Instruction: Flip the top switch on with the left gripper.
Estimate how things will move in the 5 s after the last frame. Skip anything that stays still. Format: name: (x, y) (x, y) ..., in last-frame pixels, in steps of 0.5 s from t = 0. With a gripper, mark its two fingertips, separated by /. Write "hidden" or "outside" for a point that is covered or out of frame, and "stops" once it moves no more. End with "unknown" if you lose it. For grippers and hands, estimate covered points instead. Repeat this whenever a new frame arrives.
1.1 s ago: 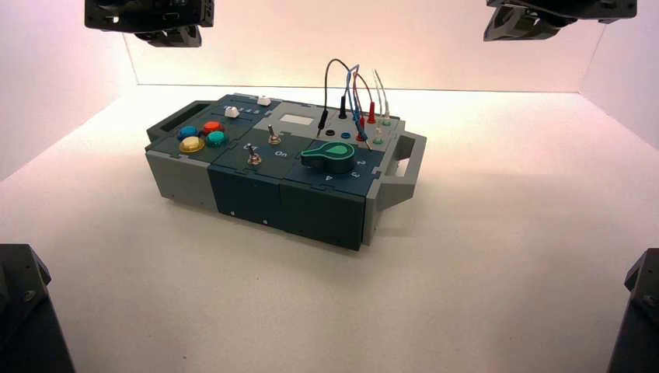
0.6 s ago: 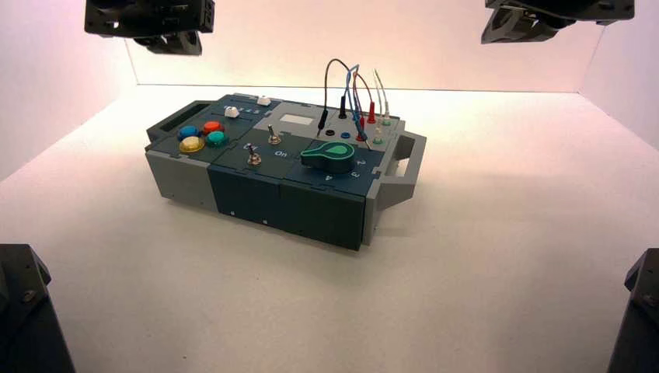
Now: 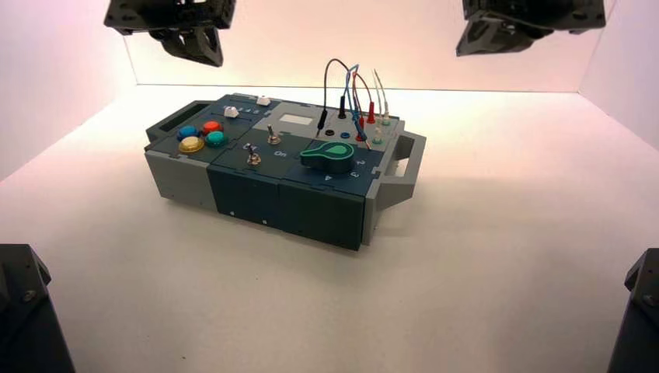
left gripper: (218, 66)/(222, 65) (235, 85)/(239, 84) (251, 101)/(256, 99) (254, 111)/(258, 109) (249, 116)/(253, 114) (248, 117)/(252, 115) (250, 121)/(254, 119) (251, 121)/(255, 119) (257, 125)/(261, 123) (267, 132)/(271, 130) (275, 134)/(279, 132)
right gripper: (456, 54)/(459, 56) (427, 76)/(430, 78) (414, 88)/(417, 90) (409, 97)/(413, 99) (405, 109)/(408, 111) (403, 121)/(407, 123) (398, 139)/(402, 141) (396, 158)/(400, 160) stops

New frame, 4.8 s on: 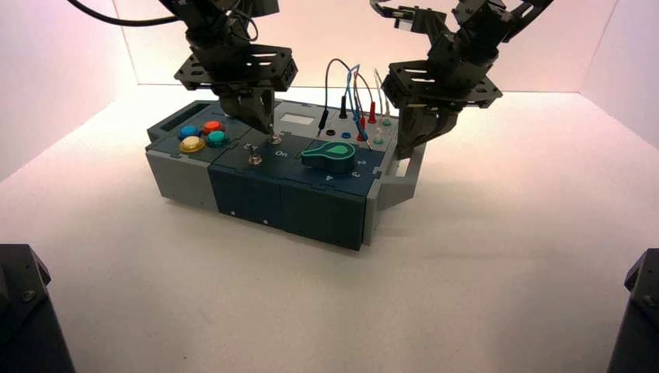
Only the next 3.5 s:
left gripper: (269, 134)/(273, 132) (283, 133)/(287, 131) (292, 120)/(296, 118) (286, 91)/(290, 88) (268, 64)/(272, 62) (238, 37)/(242, 36) (211, 37)/(215, 35) (205, 51)/(209, 48)
right gripper: (396, 158)/(401, 160) (396, 158)/(400, 160) (396, 156)/(400, 158) (398, 133)/(401, 135) (407, 98)/(411, 100) (447, 58)/(450, 60) (509, 34)/(513, 36) (519, 40)/(522, 42)

